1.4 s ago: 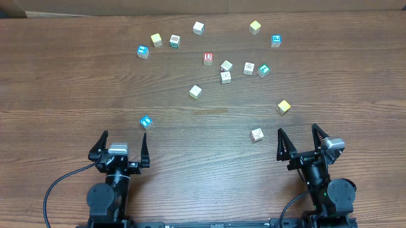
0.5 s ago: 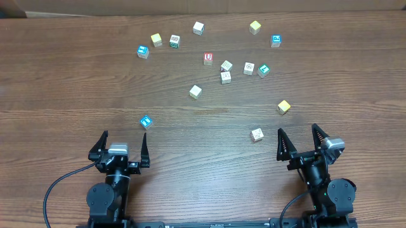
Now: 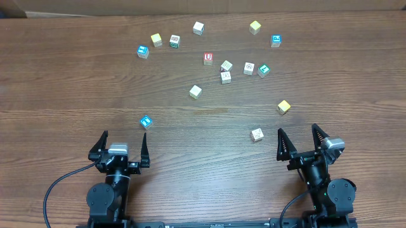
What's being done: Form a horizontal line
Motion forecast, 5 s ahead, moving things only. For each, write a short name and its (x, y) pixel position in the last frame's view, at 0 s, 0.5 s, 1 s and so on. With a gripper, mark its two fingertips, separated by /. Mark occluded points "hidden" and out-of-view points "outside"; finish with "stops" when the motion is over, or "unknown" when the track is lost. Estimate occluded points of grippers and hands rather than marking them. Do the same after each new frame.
robot's right gripper: (281, 130)/(311, 125) (281, 130)/(311, 125) (281, 130)/(312, 125) (283, 129)/(313, 124) (280, 131)/(310, 125) (303, 120)/(343, 108) (312, 52)/(357, 48) (296, 63)/(324, 67) (305, 83)/(305, 83) (279, 109)/(279, 109) (247, 122)/(248, 122)

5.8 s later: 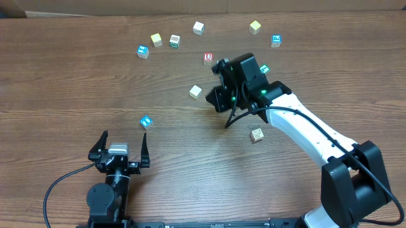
robot's right gripper: (208, 96)/(210, 95) (201, 45)/(206, 44) (196, 34)/(203, 34) (173, 77)/(181, 75) (213, 54)/(233, 54) (220, 53)/(236, 53) (216, 65)/(233, 66) (217, 65)/(231, 66) (221, 64)/(229, 65) (220, 62)/(229, 63) (226, 34)/(236, 34)

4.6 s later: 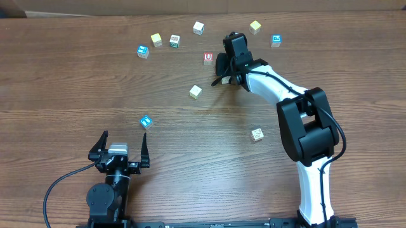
wooden block with blue L face: hidden hidden hidden (202, 139) (202, 143) (202, 146) (200, 156) hidden hidden hidden hidden
robot's right gripper: (220, 61)/(229, 62) (230, 28)/(240, 28) (222, 79)/(232, 78) (196, 130)/(204, 127) (196, 144)/(204, 140) (194, 145)/(203, 141) (190, 148)/(207, 139) (195, 158)/(213, 147) (192, 166)/(207, 151) (201, 171)/(212, 159) (200, 169)/(209, 158)

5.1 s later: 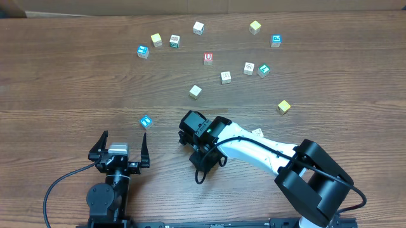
white picture block: (257, 135) (257, 135) hidden hidden hidden hidden (257, 135) (257, 135) (257, 135) (257, 135) (239, 136)
robot's right gripper: (200, 168)/(208, 157) (200, 164)/(206, 156) (204, 148)/(211, 143) (205, 137)/(211, 135) (202, 142)/(212, 139) (200, 142)/(215, 138) (200, 126)/(220, 122) (228, 118)/(249, 116) (246, 128)/(268, 127) (251, 135)/(263, 135) (234, 133)/(242, 134)

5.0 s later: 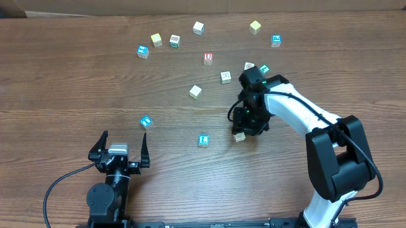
white picture block: (239, 136) (222, 139) (218, 139) (216, 139) (214, 140) stops
robot's right gripper: (234, 133)/(242, 134) (214, 136)/(226, 137) (208, 134)/(223, 137) (204, 132)/(220, 137) (204, 131)/(219, 137) (201, 131)/(217, 137) (208, 114)/(211, 115) (214, 123)/(214, 123) (208, 127)/(208, 127) (210, 131)/(210, 131) (211, 132)/(211, 132)

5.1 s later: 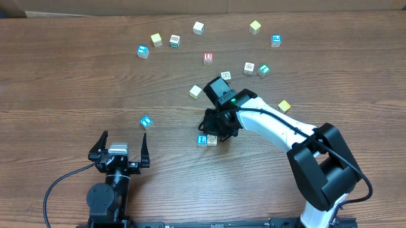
robot's right gripper: (211, 132)/(211, 132) (210, 133)/(212, 133) (200, 121)/(200, 121) (192, 134)/(192, 134) (190, 144)/(191, 144) (192, 144)/(192, 144) (208, 120)/(208, 120) (236, 131)/(236, 131) (225, 140)/(225, 140) stops

